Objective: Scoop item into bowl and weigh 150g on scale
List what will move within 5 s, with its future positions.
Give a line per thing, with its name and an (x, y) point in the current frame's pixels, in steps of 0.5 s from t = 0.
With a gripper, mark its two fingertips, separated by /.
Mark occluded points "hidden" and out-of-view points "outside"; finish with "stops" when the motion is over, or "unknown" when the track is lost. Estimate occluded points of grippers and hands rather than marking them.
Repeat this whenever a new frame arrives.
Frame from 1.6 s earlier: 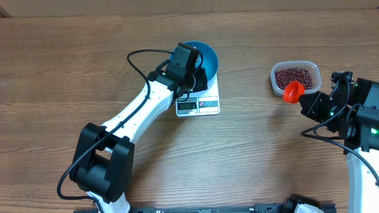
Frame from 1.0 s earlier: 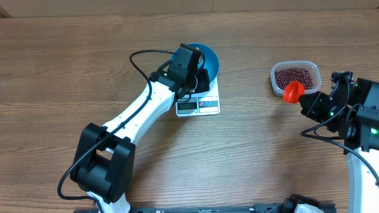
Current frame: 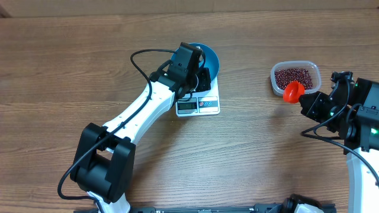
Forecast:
orange scoop: (294, 92) (294, 93) (294, 93) (294, 93) (294, 93) (293, 94) (293, 94) (290, 96) (286, 100) stops
robot's left gripper: (207, 80)/(207, 80) (206, 80)/(206, 80) (206, 82)/(206, 82) (180, 63)/(180, 63) (107, 98)/(139, 87) (90, 104)/(124, 93) (86, 102)/(119, 102) (88, 102)/(120, 101) (88, 102)/(120, 101) (66, 90)/(102, 92) (115, 98)/(136, 123)
robot's right gripper: (301, 102)/(301, 102) (301, 102)/(301, 102) (301, 102)/(301, 102) (301, 102)/(301, 102) (301, 102)/(301, 102) (301, 103)/(301, 103) (301, 103)/(301, 103) (295, 107)/(295, 107) (295, 107)/(295, 107) (294, 111)/(294, 111) (294, 111)/(294, 111)

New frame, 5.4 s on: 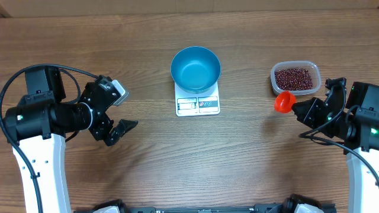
orange scoop: (285, 102) (285, 102) (283, 110) (285, 99) (288, 80) (295, 75) (304, 72) (307, 74) (304, 78) (302, 80) (302, 80)
robot's left gripper: (116, 97)/(136, 123) (114, 95)/(134, 122) (102, 99)/(124, 124) stops
robot's right gripper: (294, 111)/(294, 111) (294, 110)/(294, 110) (291, 119)/(291, 119) (294, 108)/(294, 108) (297, 90)/(297, 90) (298, 85)/(298, 85) (314, 83)/(314, 83) (311, 82)/(311, 82) (307, 87)/(307, 87) stops

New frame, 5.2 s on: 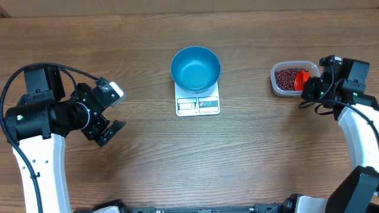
orange scoop: (302, 80) (302, 80) (302, 81) (302, 81) (303, 81) (306, 81) (309, 76) (310, 75) (310, 74) (307, 76) (303, 78)
robot's right gripper: (306, 88)/(306, 88) (307, 88)/(307, 88) (306, 90)/(306, 90) (306, 90)/(306, 90) (307, 91)/(307, 91) (309, 90)/(309, 90) (312, 85)/(312, 85) (312, 85)/(312, 85) (313, 82)/(313, 82) (307, 87)/(307, 87) (303, 89)/(303, 89)

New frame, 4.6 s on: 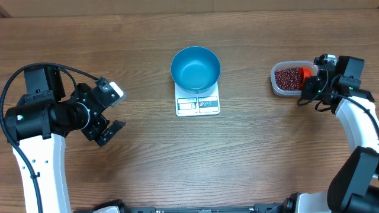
orange scoop: (306, 77) (302, 78) (295, 78) (293, 79) (291, 80) (291, 81) (294, 82) (296, 80) (294, 79) (293, 73) (270, 70)
robot's right gripper: (306, 88)/(306, 88) (301, 89)/(301, 89) (293, 92)/(293, 92) (289, 92)/(289, 92) (290, 93)/(290, 93) (295, 95)/(295, 95) (299, 93)/(299, 93) (300, 91)/(300, 91) (300, 89)/(300, 89) (299, 84)/(299, 84) (289, 82)/(289, 82)

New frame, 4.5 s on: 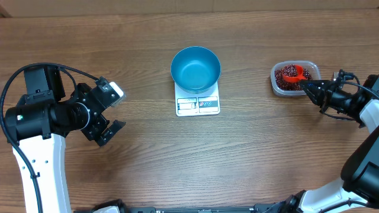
orange scoop: (293, 73) (270, 70) (247, 66) (224, 63) (219, 62) (214, 61) (208, 60) (210, 59) (210, 58) (208, 57) (199, 60)
robot's right gripper: (299, 84)/(299, 84) (289, 82)/(289, 82) (263, 75)/(263, 75) (237, 73)/(237, 73) (217, 74)/(217, 74) (219, 69)/(219, 69) (220, 73)/(220, 73) (221, 72)/(221, 72) (221, 72)/(221, 72) (221, 70)/(221, 70) (210, 73)/(210, 73)

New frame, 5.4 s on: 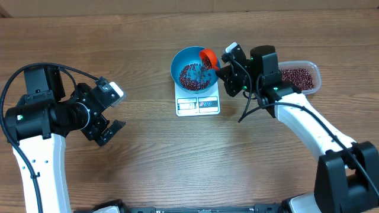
orange scoop: (208, 59) (200, 61) (231, 55) hidden hidden hidden hidden hidden hidden hidden (300, 80)
robot's right gripper: (220, 74)/(220, 74) (214, 78)/(214, 78) (236, 74)/(236, 74) (301, 83)/(301, 83) (307, 81)/(307, 81) (308, 80)/(308, 80) (306, 84)/(306, 84) (305, 85)/(305, 85) (301, 90)/(301, 90) (297, 92)/(297, 92) (301, 91)/(301, 91)

